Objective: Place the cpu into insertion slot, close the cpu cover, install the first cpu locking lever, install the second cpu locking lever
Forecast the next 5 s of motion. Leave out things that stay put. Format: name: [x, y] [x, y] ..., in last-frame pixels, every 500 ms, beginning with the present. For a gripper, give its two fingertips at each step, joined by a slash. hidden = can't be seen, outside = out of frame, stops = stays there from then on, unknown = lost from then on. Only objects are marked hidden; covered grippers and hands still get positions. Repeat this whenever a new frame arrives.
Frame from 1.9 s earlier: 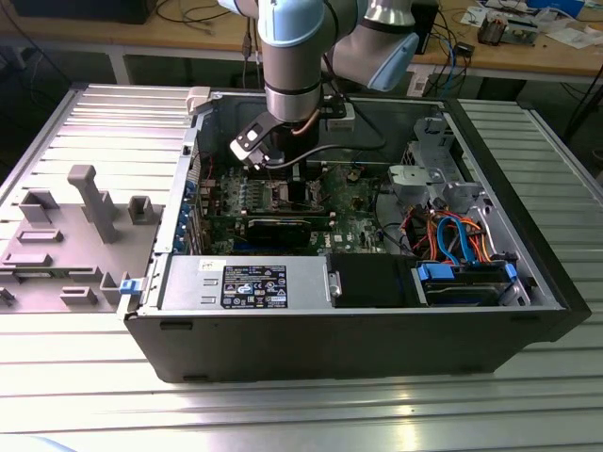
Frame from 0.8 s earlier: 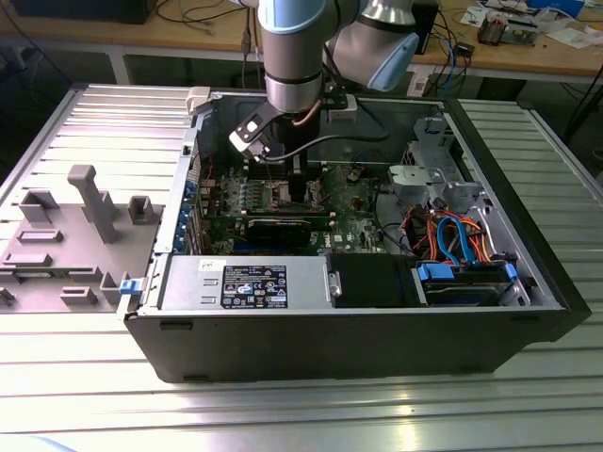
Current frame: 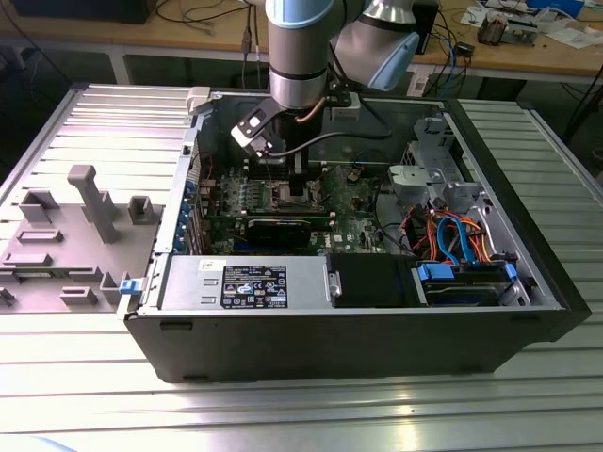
gripper: [297, 199]/[297, 186] [297, 194]/[297, 191] [297, 192]/[297, 192] [296, 193]/[296, 192] [296, 192]/[296, 192] [296, 192]/[296, 192] [296, 192]/[296, 192] [296, 192]/[296, 192] [296, 189]/[296, 189] stops

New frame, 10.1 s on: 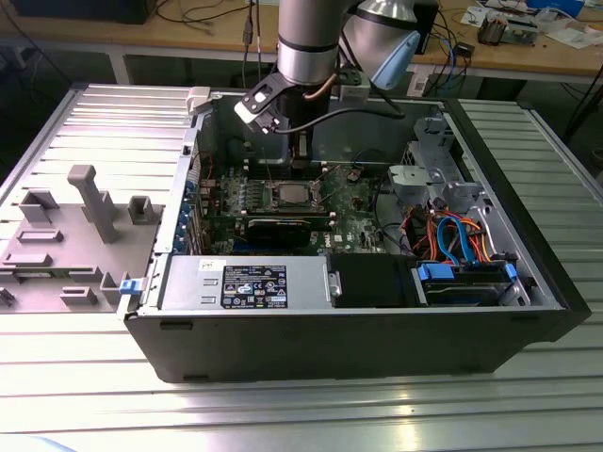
gripper: [297, 178]/[297, 178] [297, 176]/[297, 176] [298, 175]/[298, 175] [298, 172]/[298, 172] [298, 170]/[298, 170] [298, 168]/[298, 168] [298, 167]/[298, 167] [299, 166]/[299, 166] [301, 166]/[301, 166] stops

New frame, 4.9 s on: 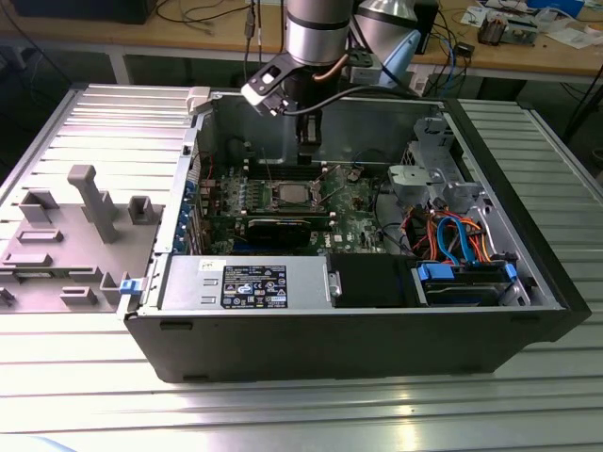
gripper: [304, 167]/[304, 166] [306, 167]/[306, 166] [308, 167]/[308, 166] [310, 167]/[310, 166] [312, 167]/[312, 167] [315, 167]/[315, 167] [318, 167]/[318, 167] [320, 167]/[320, 167] [323, 167]/[323, 167] [326, 169]/[326, 169] [331, 171]/[331, 171]

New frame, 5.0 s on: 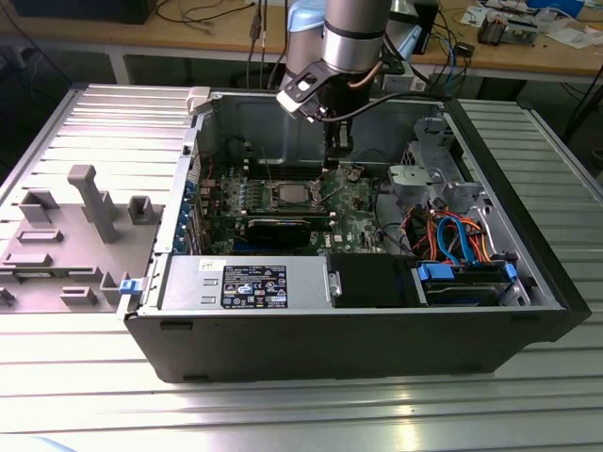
gripper: [331, 171]/[331, 171] [338, 171]/[338, 171] [347, 172]/[347, 171] [353, 172]/[353, 172] [355, 175]/[355, 175] [354, 178]/[354, 178] stops

